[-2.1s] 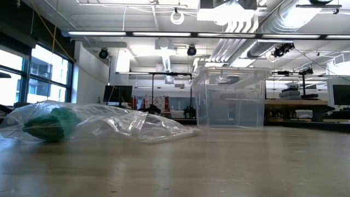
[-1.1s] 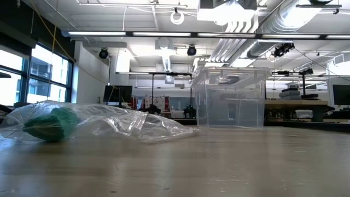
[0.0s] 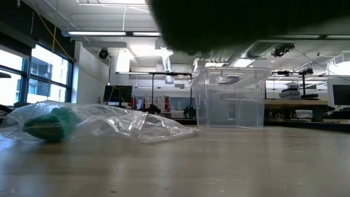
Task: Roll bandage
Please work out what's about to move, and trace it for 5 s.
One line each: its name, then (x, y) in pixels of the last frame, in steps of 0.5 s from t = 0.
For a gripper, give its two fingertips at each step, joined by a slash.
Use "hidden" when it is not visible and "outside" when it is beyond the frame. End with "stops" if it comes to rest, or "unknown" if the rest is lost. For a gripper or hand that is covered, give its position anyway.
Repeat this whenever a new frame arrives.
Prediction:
green bandage roll: (241, 14) (248, 65) (253, 94) (253, 91) (253, 88) (251, 88) (272, 96) (282, 103) (278, 111) (277, 123) (277, 135)
robot's left gripper: outside outside outside outside outside outside outside outside outside/(229, 1) (163, 40)/(166, 41) (121, 41)/(123, 40)
robot's right gripper: outside outside outside/(347, 29) outside/(332, 122) (312, 139)/(299, 135) (305, 146)/(292, 139) outside outside outside outside/(313, 25) (254, 119)/(233, 104)

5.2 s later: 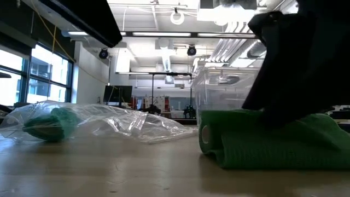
green bandage roll: (276, 140) (276, 145) (276, 149) (276, 147) (276, 150) stops
robot's left gripper: (114, 33)/(117, 31) (105, 12)/(108, 2) (141, 70)/(146, 65) (155, 103)/(160, 102) (158, 103)/(164, 103) (162, 106)/(167, 106) (163, 106)/(168, 105) (163, 105)/(168, 105) (163, 105)/(168, 105) (167, 102)/(174, 101) (172, 99)/(179, 97)
robot's right gripper: (253, 125)/(241, 113) (270, 70)/(270, 70) outside outside outside outside outside outside outside/(332, 29) (261, 118)/(247, 118) (278, 124)/(249, 122)

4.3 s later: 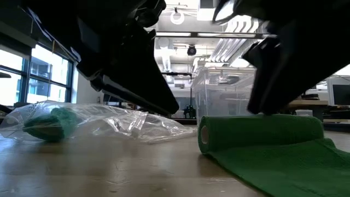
green bandage roll: (276, 150) (279, 150) (279, 150) (279, 148) (289, 80) (305, 26) (310, 27) (306, 41) (305, 57) (299, 80) (288, 88)
robot's left gripper: (166, 103)/(173, 102) (172, 99)/(179, 97) (171, 100)/(179, 97) (175, 112)/(182, 111) (174, 52)/(181, 44) (228, 6)/outside (224, 21)/outside outside outside (221, 2)/outside outside
robot's right gripper: (263, 114)/(251, 112) (273, 122)/(246, 120) (286, 123)/(253, 123) (287, 158)/(256, 149) (284, 96)/(276, 94) (311, 23)/(295, 26) (292, 17)/(282, 16) (295, 17)/(285, 16) (290, 14)/(281, 13) (283, 19)/(277, 15) (281, 17)/(275, 14)

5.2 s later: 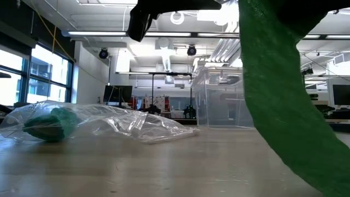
green bandage roll: (284, 88) (275, 88) (260, 95) (244, 105) (175, 104) (170, 118) (183, 118) (212, 59) hidden hidden hidden
robot's left gripper: outside outside outside (207, 2)/(208, 2) (146, 34)/(147, 34) (124, 64)/(125, 63) (129, 65)/(130, 65) (146, 72)/(146, 72) (169, 21)/(169, 20) outside outside
robot's right gripper: (278, 17)/(273, 14) (269, 8)/(264, 5) outside outside outside/(324, 18) (280, 163)/(239, 148) (310, 173)/(307, 172) outside outside outside outside

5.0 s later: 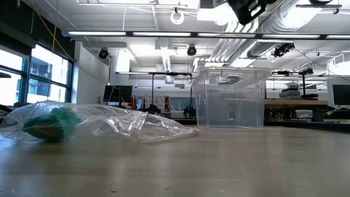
robot's right gripper: outside outside outside outside outside (272, 8)/outside (249, 5)/outside outside outside outside outside

